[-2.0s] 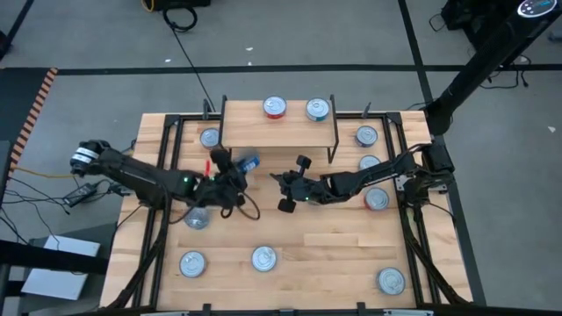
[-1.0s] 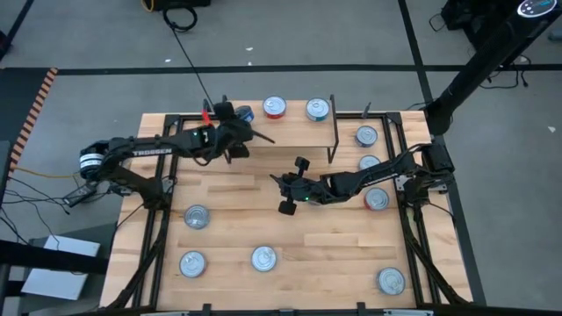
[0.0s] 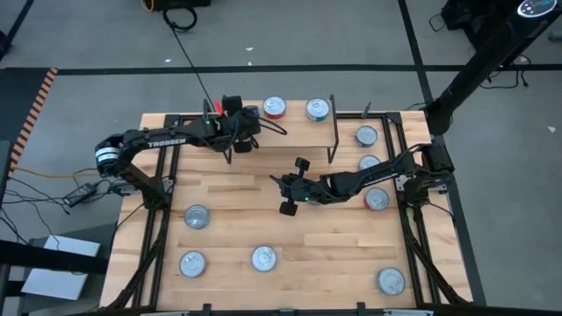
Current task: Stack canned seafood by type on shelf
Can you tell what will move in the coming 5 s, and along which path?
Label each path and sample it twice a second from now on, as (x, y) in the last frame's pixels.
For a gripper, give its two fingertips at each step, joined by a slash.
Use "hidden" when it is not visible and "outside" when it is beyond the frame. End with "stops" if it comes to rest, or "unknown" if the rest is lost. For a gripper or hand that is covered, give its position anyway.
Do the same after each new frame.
blue-label can: (249, 115) (248, 116) (246, 116) (245, 114) (244, 114) (244, 112) (242, 108) stops
robot's left gripper: (245, 114)/(247, 122) (242, 116)/(244, 125) (241, 117)/(244, 131) (243, 117)/(246, 126) (251, 129)/(251, 129) (247, 123)/(247, 123) (247, 117)/(247, 117) (249, 115)/(249, 115) (267, 123)/(267, 123) (269, 145)/(269, 146) (272, 160)/(273, 160)
robot's right gripper: (277, 182)/(277, 180) (277, 182)/(277, 180) (277, 182)/(277, 180) (278, 182)/(278, 181) (279, 185)/(279, 184) (278, 185)/(279, 184) (278, 185)/(278, 184) (278, 186)/(278, 184) (276, 191)/(276, 190) (275, 196)/(275, 195) (276, 201)/(277, 200)

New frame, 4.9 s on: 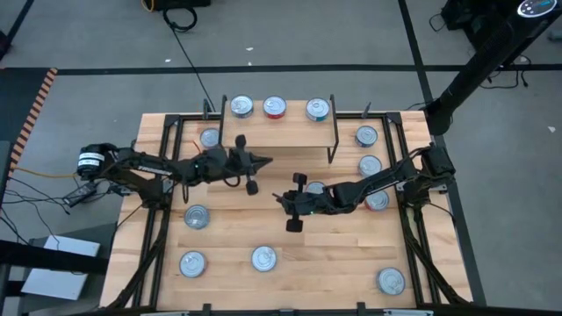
teal-label can: (370, 166) (370, 166) (370, 166) (370, 166) (370, 166) (370, 166) hidden hidden hidden hidden (333, 226)
robot's left gripper: (272, 159)/(272, 160) (272, 172)/(272, 172) (272, 185)/(272, 185) (268, 205)/(268, 205) (258, 208)/(258, 208) stops
robot's right gripper: (277, 201)/(277, 200) (280, 204)/(280, 204) (311, 215)/(311, 215) (341, 206)/(341, 206) (359, 195)/(359, 195) (363, 172)/(363, 172) (368, 166)/(368, 166) (369, 172)/(369, 172) (350, 198)/(350, 198) (331, 226)/(331, 226) (313, 189)/(313, 189)

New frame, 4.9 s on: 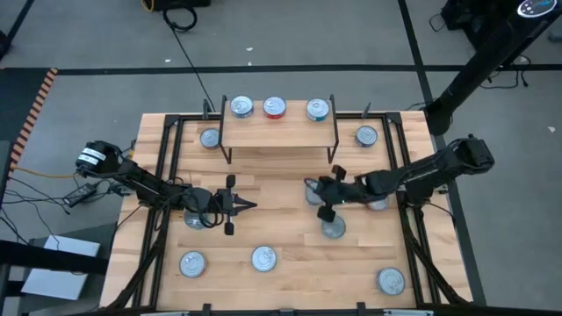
teal-label can: (333, 226) (333, 226) (333, 226) (333, 226) (333, 226) (333, 226) (333, 226) (333, 226) (329, 224) (314, 218) (304, 212)
robot's right gripper: (314, 193)/(314, 192) (319, 189)/(319, 189) (324, 187)/(324, 187) (316, 189)/(316, 189) (322, 186)/(322, 186) (321, 184)/(321, 184) (331, 222)/(331, 221) (353, 236)/(353, 235) (345, 235)/(345, 234) (330, 226)/(330, 226) (313, 216)/(313, 216)

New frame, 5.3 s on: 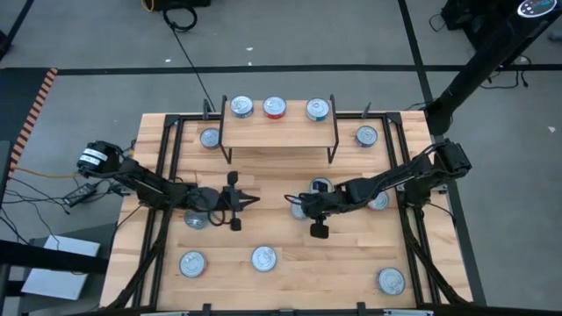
teal-label can: (301, 209) (301, 208) (297, 207) (293, 207) (289, 206) (289, 206) (289, 206) (289, 207) (289, 211) (283, 220) (279, 218)
robot's left gripper: (260, 199)/(260, 199) (275, 187)/(275, 187) (284, 192)/(284, 192) (283, 192)/(283, 192) (283, 193)/(283, 193) (278, 200)/(278, 200) (274, 203)/(274, 203) (274, 203)/(274, 203) (278, 207)/(278, 207) (274, 212)/(274, 213) (273, 213)/(273, 215)
robot's right gripper: (304, 215)/(304, 214) (319, 214)/(320, 213) (305, 211)/(305, 210) (306, 212)/(306, 212) (302, 215)/(302, 214) (300, 218)/(300, 215) (295, 221)/(295, 213) (296, 217)/(296, 211) (290, 221)/(290, 221) (281, 223)/(281, 222) (279, 218)/(279, 218)

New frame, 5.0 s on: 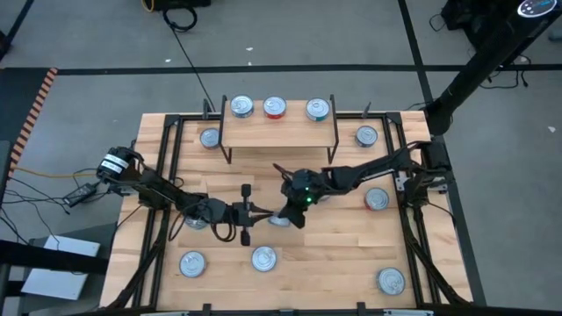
teal-label can: (279, 219) (281, 216) (281, 211) (282, 210) (283, 210) (282, 210) (282, 209) (281, 208) (279, 207) (278, 205) (278, 201)
robot's right gripper: (278, 217)/(278, 217) (280, 213)/(280, 213) (278, 205)/(280, 201) (282, 207)/(284, 195) (285, 220)/(290, 204) (284, 217)/(290, 201) (284, 216)/(290, 201) (285, 215)/(288, 203) (286, 219)/(287, 206) (283, 214)/(285, 205) (285, 207)/(290, 192)

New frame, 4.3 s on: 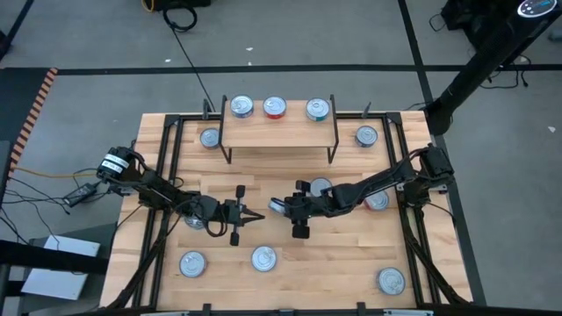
teal-label can: (278, 206) (278, 203) (278, 199) (278, 196) (283, 174) (289, 152) (303, 120) (313, 99) (315, 100) (316, 103) (317, 105)
robot's right gripper: (284, 216)/(285, 206) (283, 209)/(287, 195) (286, 202)/(292, 189) (285, 202)/(287, 194) (284, 201)/(286, 193) (293, 172)/(295, 163) (314, 116)/(315, 108) (316, 109)/(317, 100) (319, 107)/(320, 98) (316, 116)/(318, 101) (319, 117)/(323, 101)

